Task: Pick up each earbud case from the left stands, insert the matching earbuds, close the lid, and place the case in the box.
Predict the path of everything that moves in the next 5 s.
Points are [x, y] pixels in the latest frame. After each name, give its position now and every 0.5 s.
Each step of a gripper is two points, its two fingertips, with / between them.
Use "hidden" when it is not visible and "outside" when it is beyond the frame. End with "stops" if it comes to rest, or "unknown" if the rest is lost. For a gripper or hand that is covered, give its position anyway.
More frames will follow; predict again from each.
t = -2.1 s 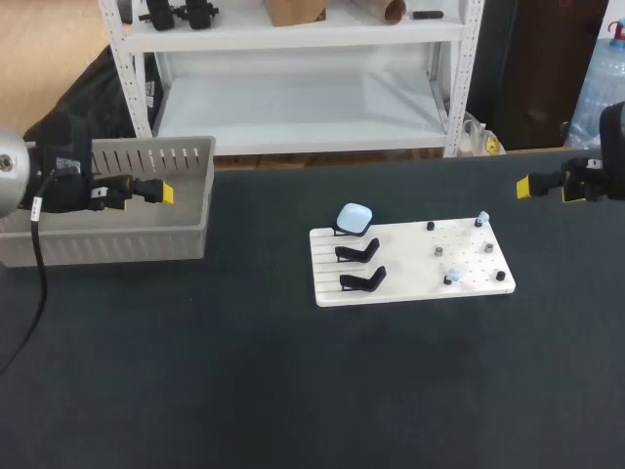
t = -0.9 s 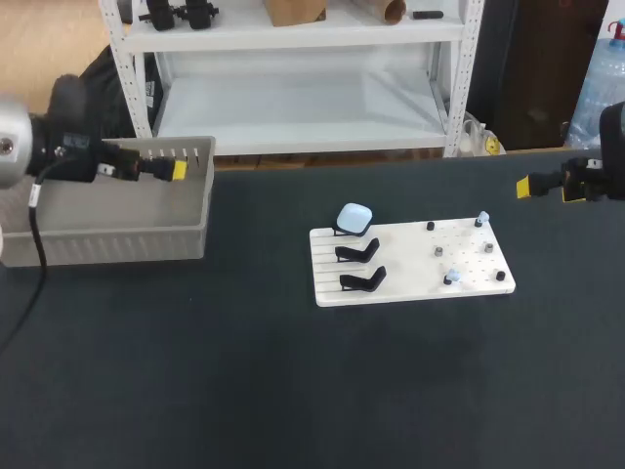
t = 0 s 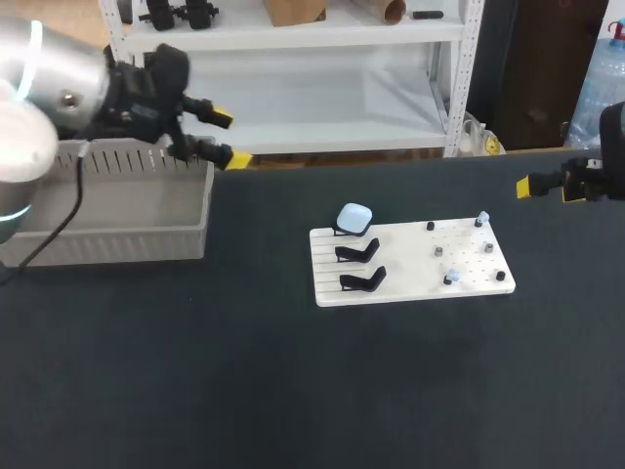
robot's left gripper: [234, 125]/[249, 160] [281, 145]/[289, 178] [302, 165]/[307, 200] [319, 187]/[323, 214] [334, 200]/[337, 226] [341, 205]/[344, 229] [346, 208]/[348, 227] [349, 211]/[351, 228] [351, 214]/[353, 230] stops

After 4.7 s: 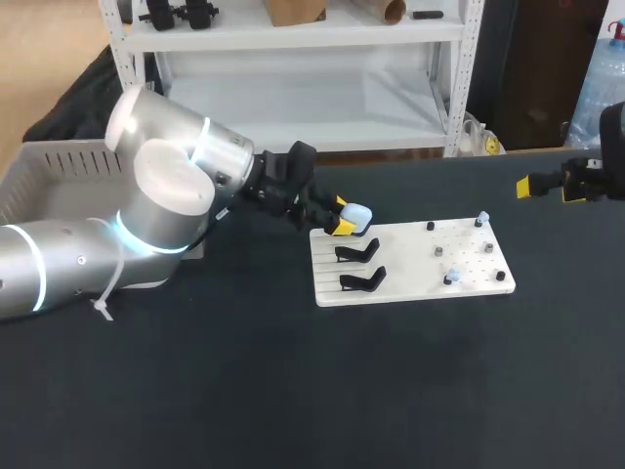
light blue earbud case: [355, 218] [355, 208] [360, 193] [368, 180] [368, 178] [367, 180] [368, 185] [375, 189] [382, 192] stops
robot's left gripper: [351, 214]/[353, 228] [351, 215]/[352, 223] [356, 191]/[356, 200] [369, 176]/[370, 185] [367, 176]/[369, 186] [367, 179]/[368, 189] [367, 187]/[366, 197] [376, 190]/[376, 199] [382, 192]/[383, 202] stops
robot's right gripper: [522, 192]/[565, 196] [522, 192]/[565, 196] [522, 192]/[565, 196] [522, 192]/[565, 196] [522, 192]/[565, 196] [522, 192]/[565, 196] [519, 196]/[562, 199] [498, 212]/[540, 212] [477, 219]/[520, 216] [447, 225]/[490, 219] [413, 221]/[456, 214]

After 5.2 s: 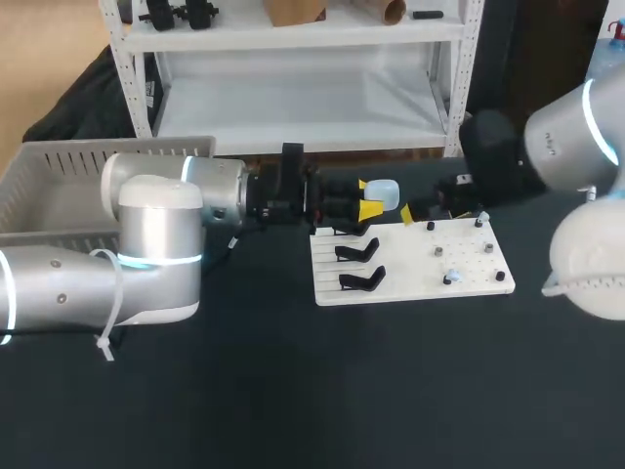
robot's right gripper: [408, 219]/[451, 213] [400, 211]/[443, 206] [392, 207]/[435, 201] [390, 203]/[433, 198] [388, 201]/[432, 196] [388, 189]/[432, 185] [427, 177]/[472, 161] [461, 191]/[510, 173] [472, 211]/[517, 189] [484, 216]/[510, 203] [479, 223]/[503, 209]

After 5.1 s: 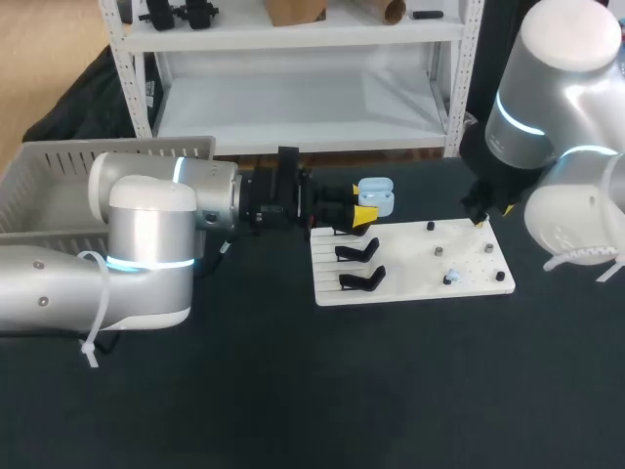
light blue earbud: hidden hidden hidden hidden hidden [479, 200] [464, 195] [444, 189] [425, 183] [413, 181] [402, 179]
robot's right gripper: [479, 223]/[501, 211] [478, 224]/[497, 214] [480, 225]/[495, 217] [484, 223]/[491, 220] [485, 213]/[493, 209] [479, 207]/[488, 203] [439, 197]/[449, 193] [430, 198]/[440, 193] [420, 189]/[432, 189] [404, 181]/[415, 181] [401, 181]/[412, 183]

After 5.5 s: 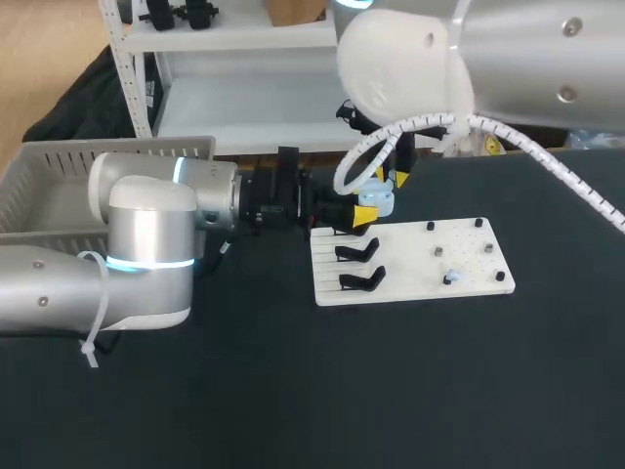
light blue earbud: [392, 178] [385, 177] [380, 184] [379, 186] [379, 187] [380, 190] [382, 193] stops
robot's right gripper: [391, 180]/[401, 183] [384, 179]/[395, 181] [379, 186]/[389, 188] [379, 188]/[389, 190] [380, 189]/[390, 191] [380, 193]/[390, 195] [375, 181]/[398, 187] [402, 186]/[427, 191] [445, 227]/[472, 235] [441, 248]/[468, 260] [447, 266]/[472, 277]

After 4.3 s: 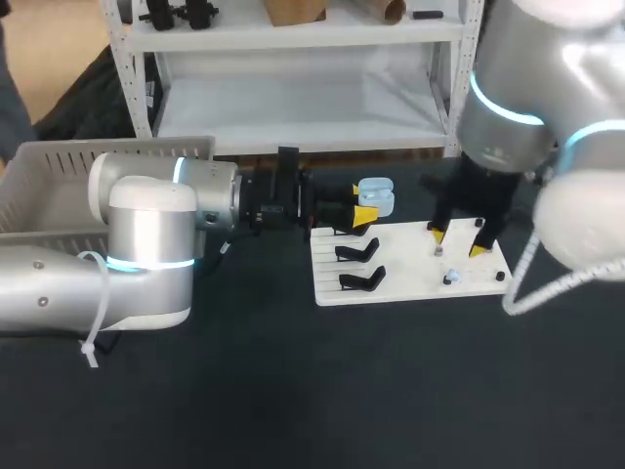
light blue earbud: [453, 276] [453, 276] [453, 276] [453, 276] [453, 276] [453, 276] [453, 276] [453, 276] [453, 275] [455, 259] [445, 208]
robot's right gripper: [445, 242]/[472, 252] [442, 259]/[468, 271] [449, 272]/[473, 282] [447, 274]/[468, 283] [445, 275]/[464, 283] [447, 276]/[464, 283] [448, 278]/[463, 284] [448, 275]/[462, 281] [450, 275]/[460, 279] [452, 263]/[461, 267] [446, 209]/[457, 212]

